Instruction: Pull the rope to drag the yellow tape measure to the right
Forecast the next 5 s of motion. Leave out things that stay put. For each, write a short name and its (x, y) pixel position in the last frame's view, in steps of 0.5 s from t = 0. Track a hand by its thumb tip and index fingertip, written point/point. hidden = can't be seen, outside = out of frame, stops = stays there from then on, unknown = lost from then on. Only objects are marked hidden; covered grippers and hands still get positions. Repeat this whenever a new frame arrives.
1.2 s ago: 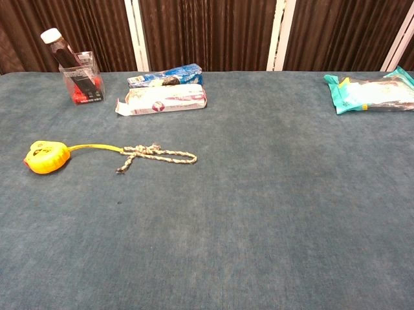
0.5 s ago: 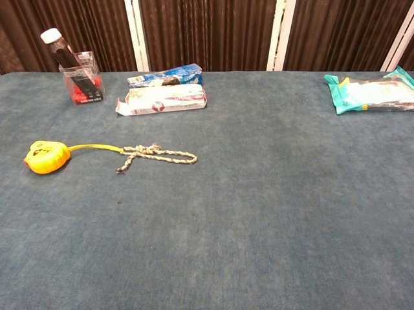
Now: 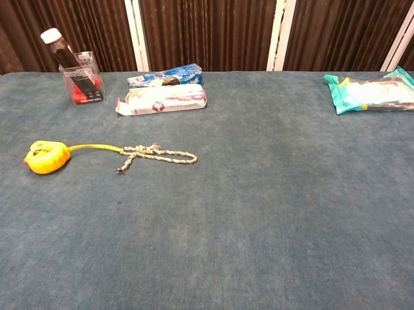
yellow tape measure: (49, 157) (49, 157) (49, 157) (49, 157) (49, 157) (49, 157) (49, 157) (60, 157) (111, 158) (186, 159) (250, 167)
knotted beige rope: (155, 156) (155, 156) (155, 156) (155, 156) (155, 156) (155, 156) (155, 158) (170, 152) (225, 139) (300, 127) (367, 121)
five-fingered robot hand: outside (300, 159)/(257, 104) (228, 160)/(204, 127) (203, 167)/(187, 144) (195, 173)/(184, 157) (193, 174)/(187, 163) (194, 174)/(193, 168) (215, 158)/(214, 154) (273, 136)/(272, 132) (348, 115)/(346, 111) outside

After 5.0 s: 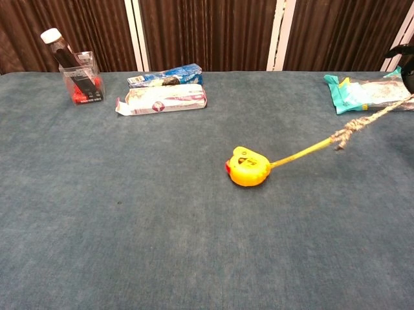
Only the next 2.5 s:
yellow tape measure: (250, 167) (300, 166) (312, 166) stops
knotted beige rope: (367, 121) (398, 127) (399, 151) (398, 157) stops
robot's right hand: (404, 77) outside outside outside outside outside

